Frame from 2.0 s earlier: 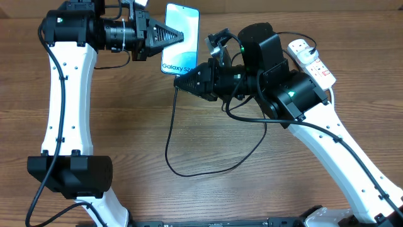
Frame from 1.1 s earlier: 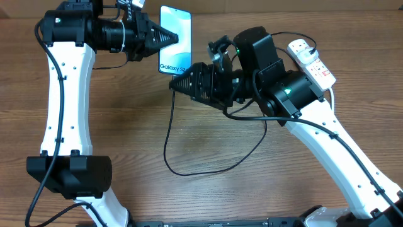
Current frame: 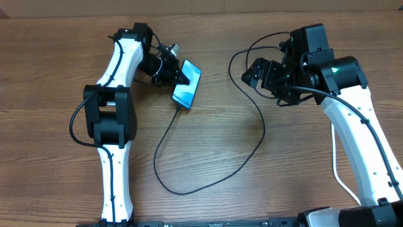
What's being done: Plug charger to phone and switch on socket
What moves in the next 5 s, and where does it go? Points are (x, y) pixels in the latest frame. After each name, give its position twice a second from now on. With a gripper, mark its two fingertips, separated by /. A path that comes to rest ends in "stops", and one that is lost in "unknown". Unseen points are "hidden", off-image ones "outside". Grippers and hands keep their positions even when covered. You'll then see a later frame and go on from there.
robot's left gripper: (188, 82)/(188, 82) (186, 80)/(186, 80) (182, 82)/(184, 81) (172, 84)/(180, 82) (143, 73)/(163, 68) (130, 37)/(165, 39) stops
robot's right gripper: (245, 79)/(272, 91) (244, 75)/(272, 86) (244, 75)/(272, 86) (246, 76)/(274, 87) (280, 58)/(310, 71) (328, 36)/(358, 49) (334, 55)/(361, 67) (322, 59)/(348, 70) (320, 60)/(346, 72) (317, 62)/(342, 75) (316, 69)/(340, 83)

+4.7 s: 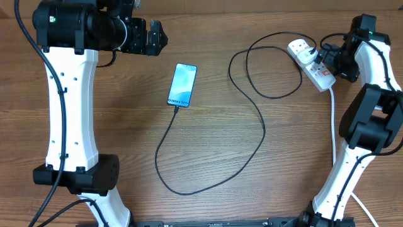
robot's left gripper: (130, 39)/(164, 41) (129, 39)/(164, 41) (129, 39)/(164, 41) (129, 39)/(164, 41) (129, 39)/(164, 42) (129, 39)/(164, 42) (129, 39)/(164, 42) (129, 39)/(164, 42) (127, 41)/(162, 43) (102, 77)/(143, 82) (96, 129)/(135, 132)
robot's right gripper: (317, 63)/(341, 75) (327, 61)/(354, 78) (309, 86)/(348, 101) (301, 112)/(340, 122) (291, 113)/(328, 115) (285, 124)/(318, 118) (277, 131)/(310, 123) stops

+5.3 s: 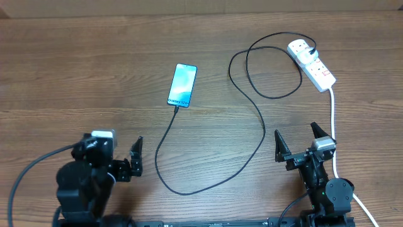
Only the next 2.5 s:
robot's left gripper: (101, 136)/(139, 139) (109, 127)/(145, 132) (101, 135)/(134, 131) stops

